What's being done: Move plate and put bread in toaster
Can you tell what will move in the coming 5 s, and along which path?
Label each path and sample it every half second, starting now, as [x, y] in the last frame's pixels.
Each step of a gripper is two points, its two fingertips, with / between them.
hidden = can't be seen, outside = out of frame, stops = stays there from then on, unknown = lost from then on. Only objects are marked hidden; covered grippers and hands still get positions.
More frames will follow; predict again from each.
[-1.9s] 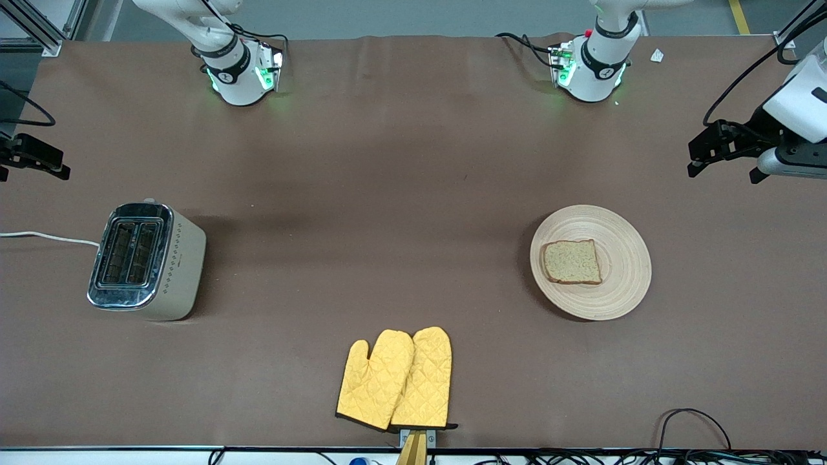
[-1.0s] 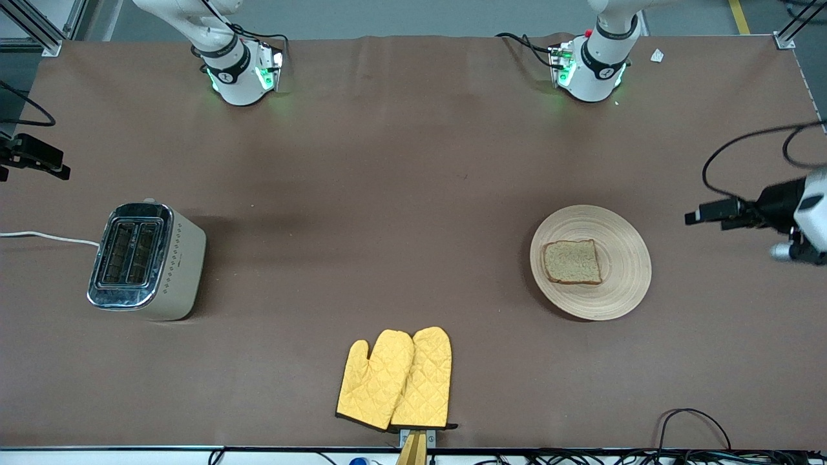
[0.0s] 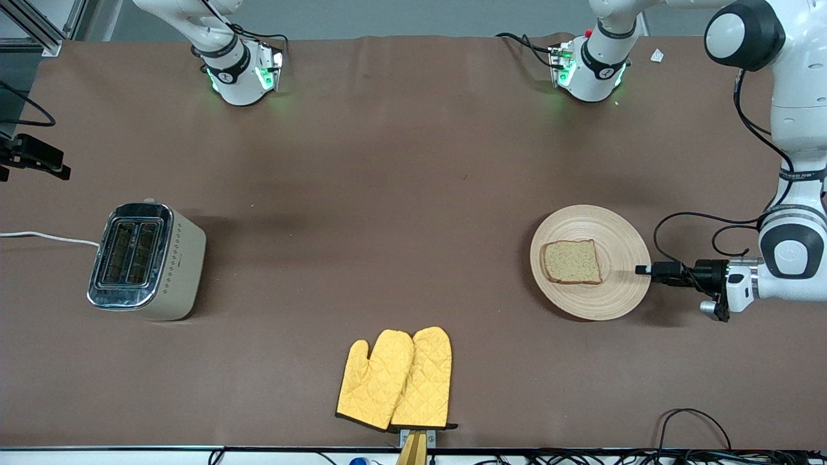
round wooden plate: [591, 262] [528, 263] [466, 264] [403, 264] [344, 255] stops
slice of bread: [571, 262] [509, 264] [447, 265] [385, 265] [327, 256] stops
robot's left gripper: [636, 271]/[645, 278] [634, 273]/[635, 275] [575, 279]/[576, 281] [443, 278]/[445, 279] [386, 261]/[388, 262] [386, 269]/[397, 273] [464, 288]/[484, 292] [583, 293]/[611, 306] [674, 236]/[726, 249] [713, 192]/[774, 198] [689, 174]/[749, 180]
robot's right gripper: [10, 176]/[67, 175] [6, 175]/[63, 175] [0, 175]/[57, 175] outside/[53, 175] outside/[53, 174] outside/[54, 174] [36, 183]/[90, 180] [188, 228]/[230, 230] [262, 247]/[298, 248] [278, 256]/[308, 257] [290, 257]/[301, 257]

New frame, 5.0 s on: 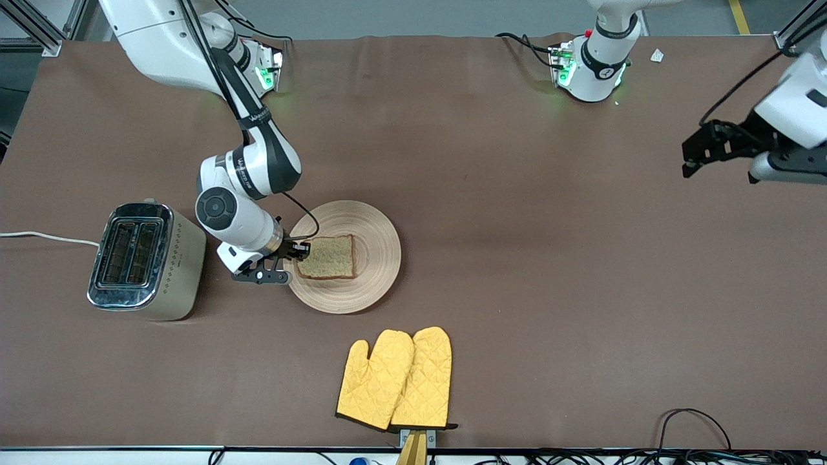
slice of bread: [326, 257] [326, 257] [326, 257] [326, 257] [283, 244] hidden hidden [112, 235] [128, 250] [138, 257] hidden
robot's left gripper: [687, 172]/[747, 177] [673, 149]/[730, 151] [676, 154]/[732, 156] [675, 154]/[731, 157] [686, 170]/[744, 173] [689, 182]/[746, 185] stops
robot's right gripper: [290, 257]/[301, 257] [292, 257]/[301, 257] [294, 259]/[302, 259] [299, 260]/[300, 260] [269, 243]/[270, 243] [151, 223]/[153, 224] [82, 219]/[84, 220] [94, 228]/[95, 229] [117, 247]/[121, 248] [137, 253]/[164, 261] [155, 235]/[205, 248]

